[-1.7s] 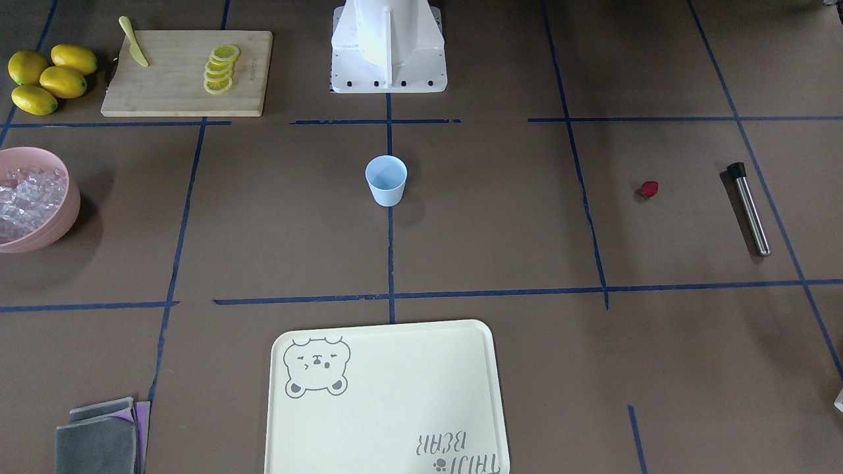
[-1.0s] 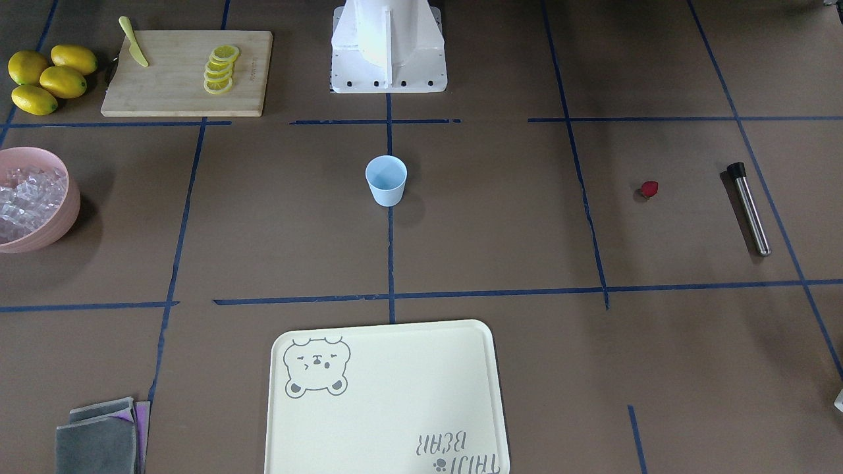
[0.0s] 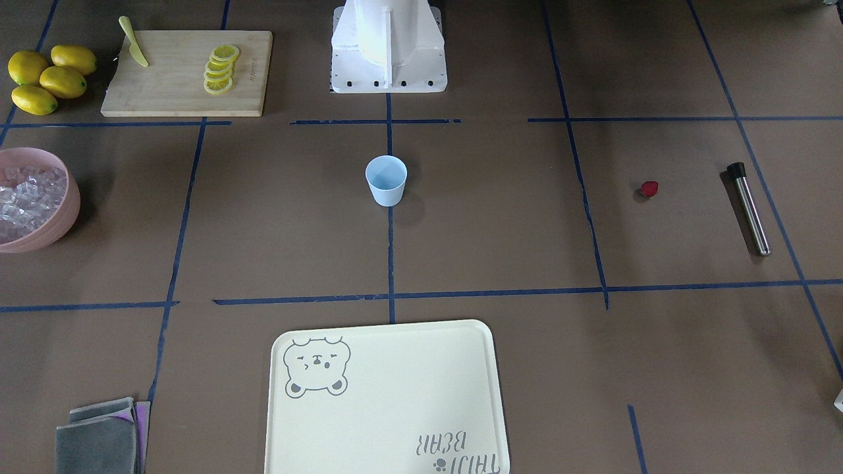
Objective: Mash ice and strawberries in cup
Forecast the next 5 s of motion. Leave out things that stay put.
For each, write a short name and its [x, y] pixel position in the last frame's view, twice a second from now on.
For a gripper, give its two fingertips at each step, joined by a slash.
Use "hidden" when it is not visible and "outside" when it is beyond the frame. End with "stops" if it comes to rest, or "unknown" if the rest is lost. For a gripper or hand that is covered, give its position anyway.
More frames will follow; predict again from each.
clear ice cube: [13, 215] [13, 215] [13, 215] [13, 215] [11, 218] [63, 214] [127, 209] [190, 204] [260, 193] [332, 179] [387, 169]
robot's right gripper: outside [20, 208]/outside [29, 211]/outside [27, 215]/outside [22, 219]/[4, 220] [14, 215]/outside [35, 222]/[19, 225] [180, 216]/[165, 218] [324, 188]/[309, 189] [392, 183]/[378, 182] [393, 182]/[380, 182]

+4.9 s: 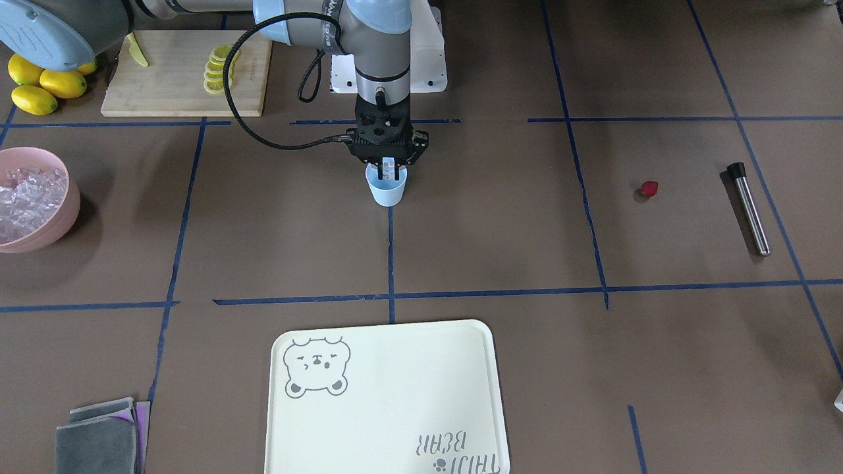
robot's right gripper: [395, 182]/[382, 181] [394, 180]/[380, 179] [412, 171]/[368, 168] [350, 184]/[297, 181] [195, 177]/[136, 180] [80, 165]/[23, 175] [55, 167]/[6, 182] [49, 172]/[6, 189] [44, 179]/[8, 193] stops

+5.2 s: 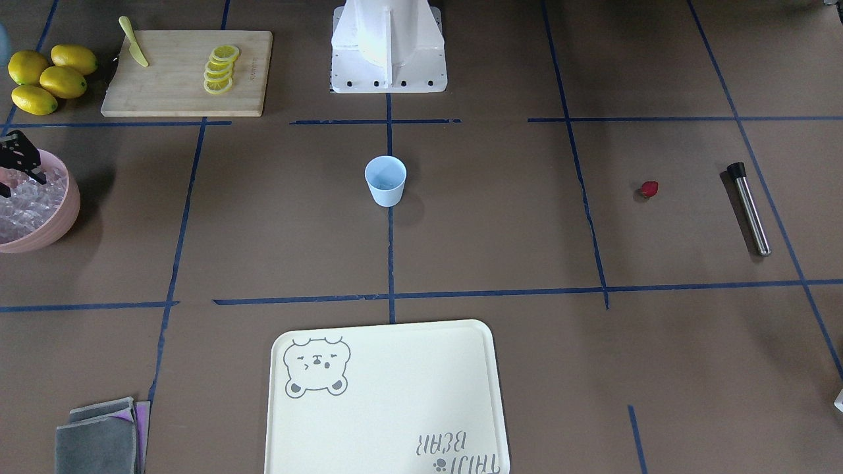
clear ice cube: [30, 187] [30, 187] [30, 187] [30, 187] [30, 187] [30, 187] [30, 187] [33, 187] [127, 181] [222, 176] [317, 170]
robot's right gripper: [44, 182]/[12, 194] [44, 183]/[13, 194] [43, 183]/[13, 194] [44, 183]/[16, 194] [45, 183]/[18, 193] [45, 184]/[24, 192] [42, 186]/[30, 190] [42, 182]/[30, 186] [54, 178]/[41, 181] [172, 183]/[159, 185] [320, 170]/[307, 171]

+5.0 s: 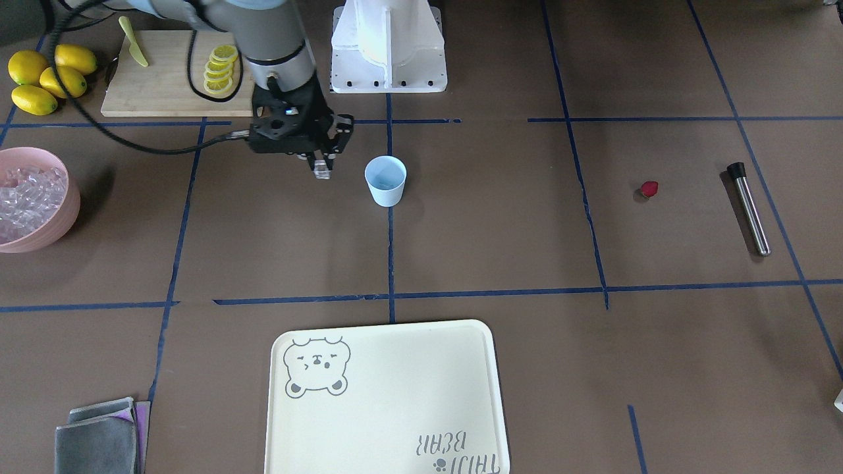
clear ice cube: [321, 170] [376, 165] hidden hidden hidden hidden hidden hidden hidden hidden hidden
robot's right gripper: [326, 170]/[313, 171] [391, 167]/[379, 167] [394, 167]/[382, 167] [410, 162]/[370, 161] [360, 175]/[308, 173] [226, 184]/[168, 188] [79, 169]/[13, 178] [27, 166]/outside [24, 178]/outside [34, 180]/outside [35, 182]/outside

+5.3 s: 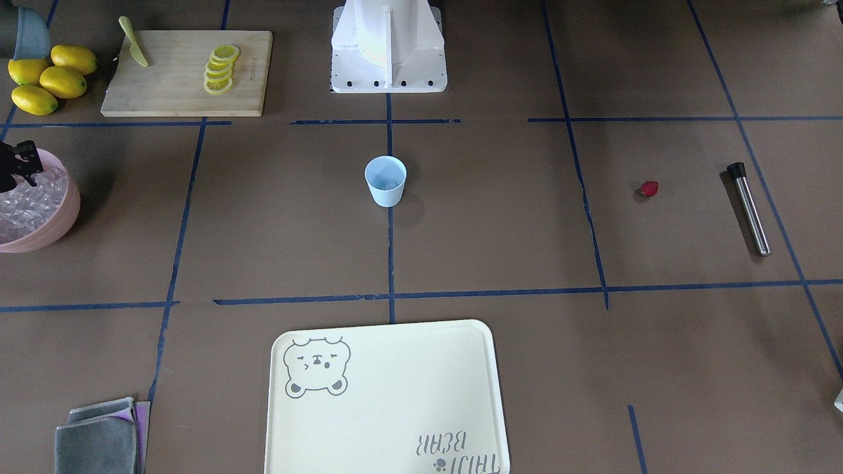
clear ice cube: [14, 192] [14, 192] [14, 192] [14, 192] hidden hidden hidden [316, 167] [347, 167] [377, 166] hidden
robot's right gripper: [33, 184]/outside [30, 187]/outside [24, 188]/outside [13, 192]/outside outside [47, 196]/[32, 197] [213, 180]/[199, 180] [334, 166]/[321, 165] [377, 163]/[366, 162] [390, 168]/[379, 166] [401, 167]/[371, 164]

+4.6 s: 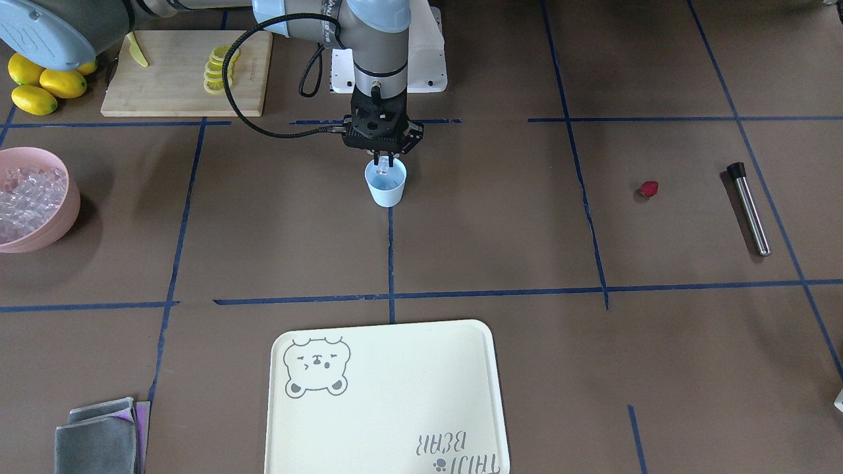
robot's left gripper: outside outside outside outside outside outside/[842, 169] [839, 185]/[788, 166] [756, 190]/[711, 176] [697, 194]/[654, 184] [678, 192]/[636, 183] [678, 193]/[636, 185]
robot's right gripper: [391, 168]/[379, 166] [406, 167]/[367, 163] [372, 194]/[318, 188] [187, 238]/[123, 241] outside outside outside stops

